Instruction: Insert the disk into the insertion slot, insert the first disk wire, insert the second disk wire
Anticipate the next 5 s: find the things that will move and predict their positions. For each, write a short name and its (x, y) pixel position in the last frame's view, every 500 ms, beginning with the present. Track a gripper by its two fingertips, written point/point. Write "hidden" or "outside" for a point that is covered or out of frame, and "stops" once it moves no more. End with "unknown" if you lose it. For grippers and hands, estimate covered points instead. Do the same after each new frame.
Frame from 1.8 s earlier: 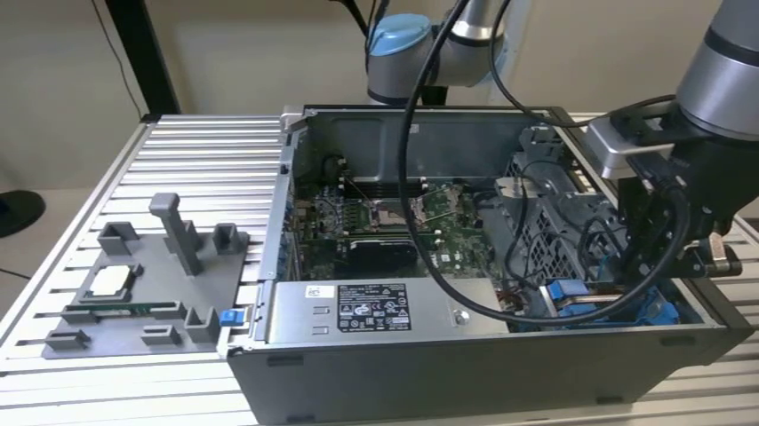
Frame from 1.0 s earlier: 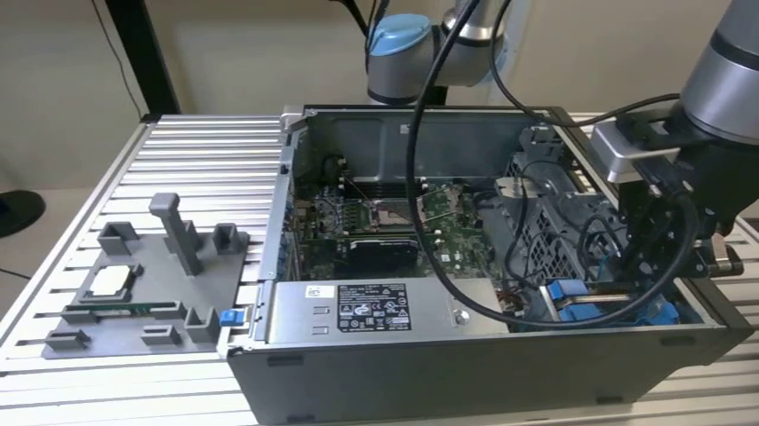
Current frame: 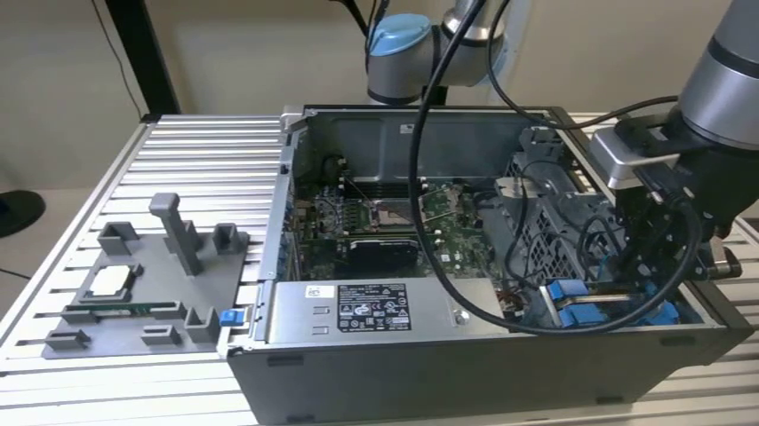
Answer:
gripper: (628, 270)/(628, 270) (628, 271)/(628, 271) (628, 272)/(628, 272) (628, 273)/(628, 273) (627, 273)/(627, 273) (627, 273)/(627, 273) (625, 274)/(625, 274) (622, 278)/(622, 278) (605, 240)/(650, 309) (607, 236)/(653, 306) (612, 227)/(661, 297)

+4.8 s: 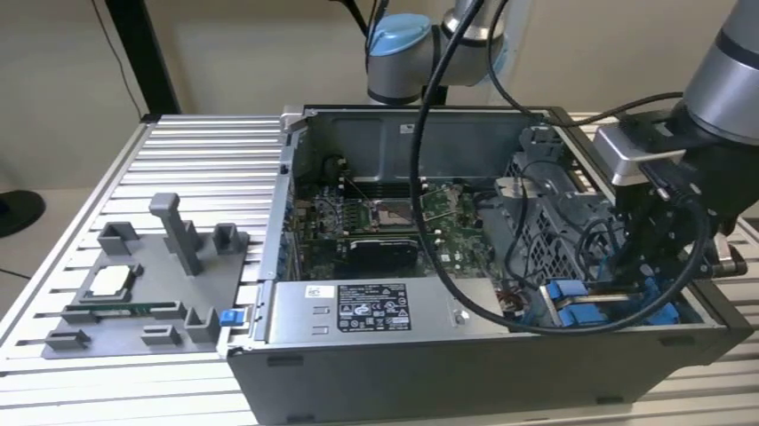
gripper: (610, 230)/(658, 300) (616, 221)/(666, 291) (619, 215)/(671, 286) (619, 215)/(671, 286) (625, 215)/(677, 286) (632, 215)/(685, 285) (638, 215)/(692, 285) (643, 214)/(698, 284) stops

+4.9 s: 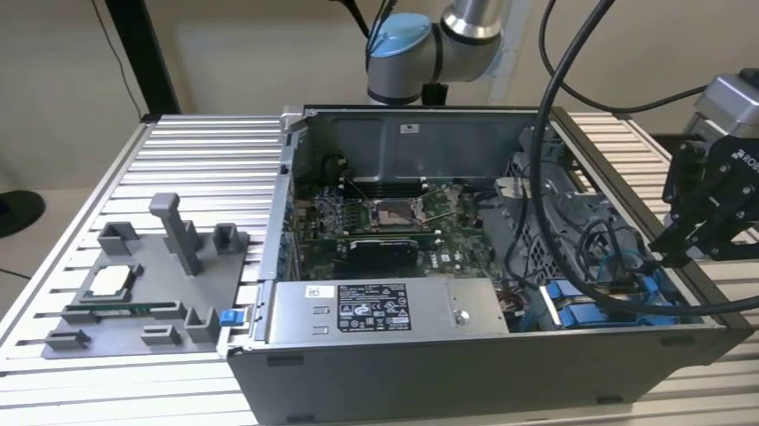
gripper: (648, 214)/(704, 283) (650, 214)/(705, 286) (653, 219)/(710, 292) (652, 218)/(706, 291) (650, 219)/(702, 292) (647, 219)/(697, 292) (645, 218)/(693, 292) (643, 216)/(688, 290) (643, 213)/(684, 287) (642, 211)/(682, 285) (642, 209)/(679, 283)

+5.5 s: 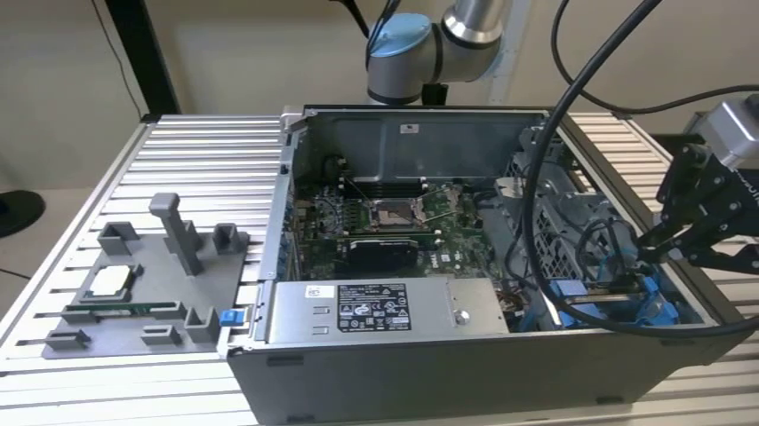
gripper: (641, 207)/(678, 282) (640, 205)/(675, 280) (640, 204)/(675, 279) (646, 245)/(646, 245) (646, 245)/(646, 245) (648, 243)/(648, 243) (649, 237)/(649, 237) (644, 236)/(644, 236) (634, 236)/(634, 236) (627, 237)/(627, 237) (622, 239)/(622, 239)

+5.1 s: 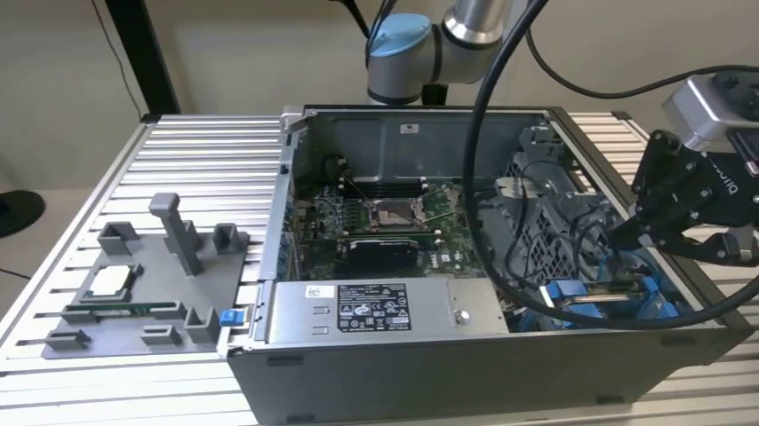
gripper: (622, 240)/(622, 240) (628, 240)/(628, 240) (626, 246)/(626, 246) (621, 252)/(621, 252) (618, 256)/(618, 256) (616, 260)/(616, 260) (616, 265)/(616, 265) (620, 269)/(620, 269) stops

